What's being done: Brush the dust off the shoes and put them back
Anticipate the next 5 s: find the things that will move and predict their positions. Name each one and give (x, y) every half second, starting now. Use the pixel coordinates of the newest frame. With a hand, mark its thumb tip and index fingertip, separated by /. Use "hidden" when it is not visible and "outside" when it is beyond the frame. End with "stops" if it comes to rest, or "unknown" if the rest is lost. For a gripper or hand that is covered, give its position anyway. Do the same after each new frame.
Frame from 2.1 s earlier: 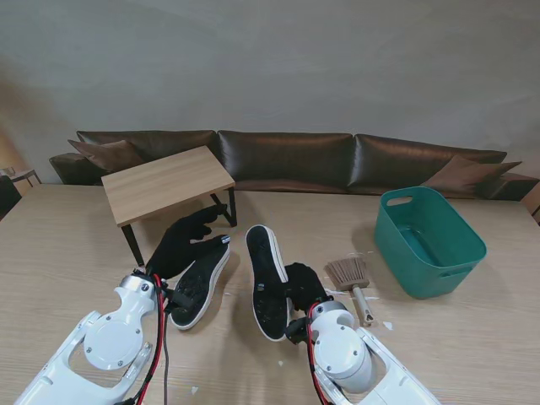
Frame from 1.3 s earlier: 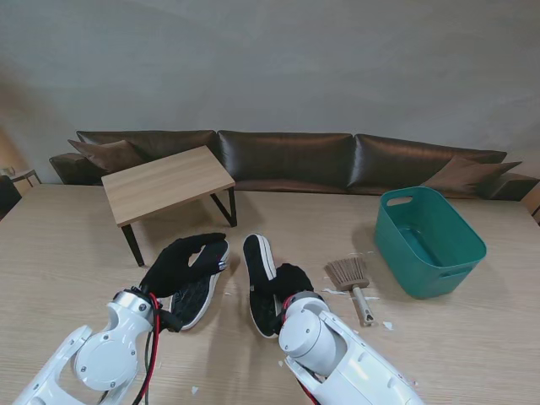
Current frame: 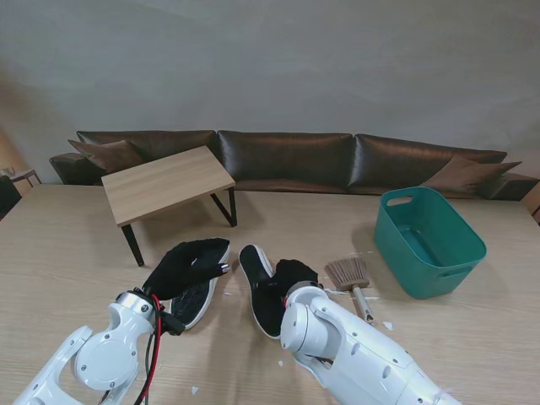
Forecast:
left hand: (228, 268)/(229, 242) (230, 269)/(232, 246) (232, 273)/(235, 249) (232, 274)/(234, 250) (233, 274)/(233, 251) (232, 273)/(233, 251) (232, 272)/(234, 251) (230, 272)/(231, 251) (225, 275)/(226, 253) (221, 277)/(221, 256) (218, 278)/(216, 257)
right hand: (255, 285)/(278, 266) (265, 279)/(279, 253) (264, 278)/(278, 251) (264, 277)/(276, 250) (265, 276)/(277, 249) (266, 273)/(279, 247) (268, 270)/(280, 243) (275, 268)/(290, 240) (298, 272)/(317, 242) (328, 291)/(345, 258) (348, 305)/(364, 271)

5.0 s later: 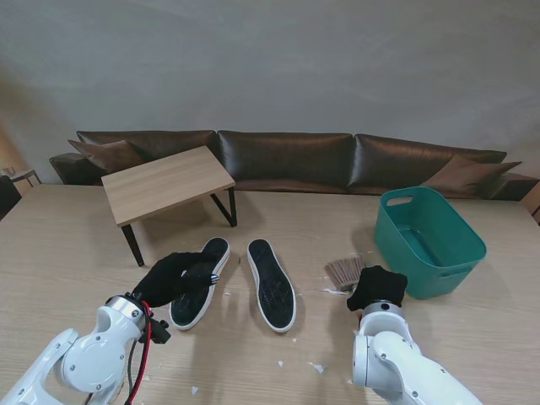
brown hand brush: (353, 287) (353, 287) (352, 285) (351, 285) (347, 287) (346, 285) (344, 284) (341, 286) (337, 289) (339, 281) (326, 256)
left hand: (218, 278)/(216, 257) (218, 280)/(216, 259) (218, 279)/(217, 259) (218, 279)/(218, 261) (218, 279)/(217, 262) (217, 281)/(216, 263) (217, 283)/(216, 265) (217, 284)/(217, 267) (218, 285)/(217, 269) (218, 286)/(217, 270) (214, 284)/(212, 267)
right hand: (348, 305)/(364, 271) (348, 305)/(363, 274) (350, 302)/(362, 273) (348, 304)/(361, 276) (346, 306)/(358, 278) (344, 302)/(357, 275) (342, 301)/(354, 276) (340, 300)/(350, 279) (336, 298)/(346, 281) (337, 290)/(350, 273) (323, 267)/(336, 250)

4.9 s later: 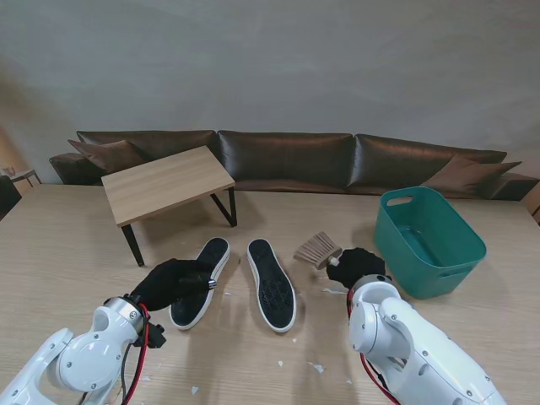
brown hand brush: (332, 260) (300, 240) (297, 256) (295, 273) (294, 288) (298, 303) (291, 282) (282, 257) (277, 257) (287, 276) (292, 303)
left hand: (215, 283)/(213, 267) (208, 284)/(207, 267) (203, 284)/(201, 267) (197, 283)/(194, 267) stops
right hand: (328, 271)/(342, 254) (299, 248)/(311, 231) (296, 265)/(308, 247) (293, 282)/(305, 263) (294, 298)/(305, 278) (298, 314)/(310, 293) (290, 293)/(302, 273) (280, 268)/(293, 248) (274, 267)/(287, 248) (283, 287)/(296, 266) (292, 314)/(304, 292)

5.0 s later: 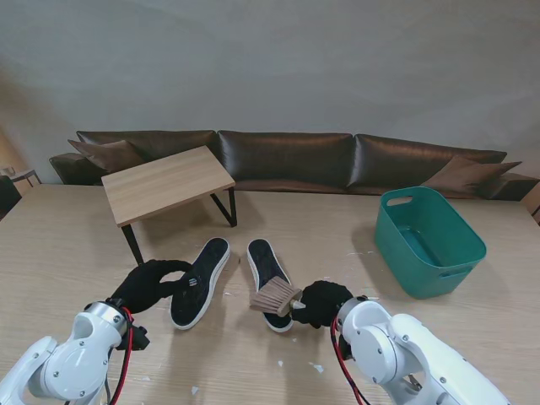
brown hand brush: (292, 303) (283, 296) (257, 255) (250, 246) (240, 255) (229, 276) (219, 302) (223, 301) (237, 262) (242, 257) (232, 282)
right hand: (292, 314)/(304, 292) (283, 307)/(294, 287) (256, 265)/(269, 246) (249, 255)/(260, 236) (240, 263)/(249, 245) (229, 286)/(239, 266) (220, 314)/(229, 293) (223, 312)/(234, 291) (237, 273)/(249, 250) (242, 267)/(251, 247) (231, 293)/(240, 272)

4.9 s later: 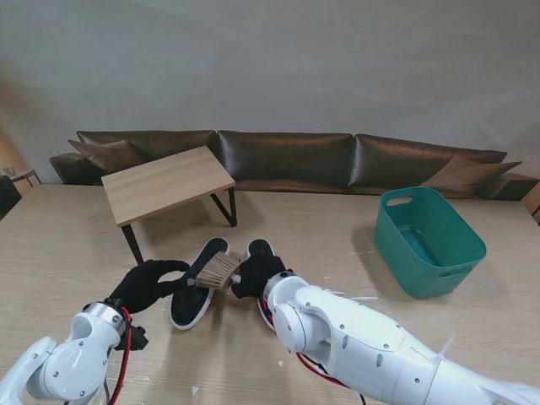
brown hand brush: (233, 277) (227, 305) (231, 306) (274, 262) (328, 217) (387, 205) (424, 205) (430, 211) (433, 217) (426, 239) (423, 251)
right hand: (232, 288)/(240, 267) (228, 316)/(239, 294) (230, 317)/(242, 297) (272, 274)/(286, 256) (325, 229)/(340, 213) (384, 217)/(399, 200) (420, 215)/(435, 197) (425, 220)/(439, 203) (428, 225)/(441, 209) (429, 228)/(443, 210) (426, 222)/(444, 203)

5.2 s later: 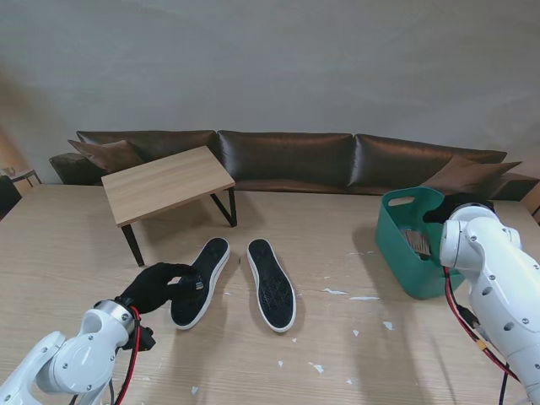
black sneaker with white trim: (199, 283) (199, 283) (199, 283) (199, 283) (199, 283) (200, 283) (200, 283) (207, 284) (199, 289) (192, 282) (211, 262)
left hand: (202, 285)/(197, 272) (204, 286)/(200, 272) (206, 286)/(202, 272) (209, 280)/(205, 266) (201, 264)/(193, 250) (209, 265)/(193, 253) (216, 267)/(192, 256) (225, 270)/(202, 257) (216, 277)/(197, 257) (209, 278)/(195, 249) (226, 268)/(215, 231)
right hand: (424, 218)/(444, 199) (395, 201)/(416, 187) (354, 217)/(368, 209) (315, 255)/(325, 247) (314, 261)/(323, 252) (313, 261)/(323, 253) (313, 262)/(322, 254) (314, 261)/(322, 254) (314, 261)/(322, 255) (307, 254)/(315, 248) (275, 231)/(281, 202)

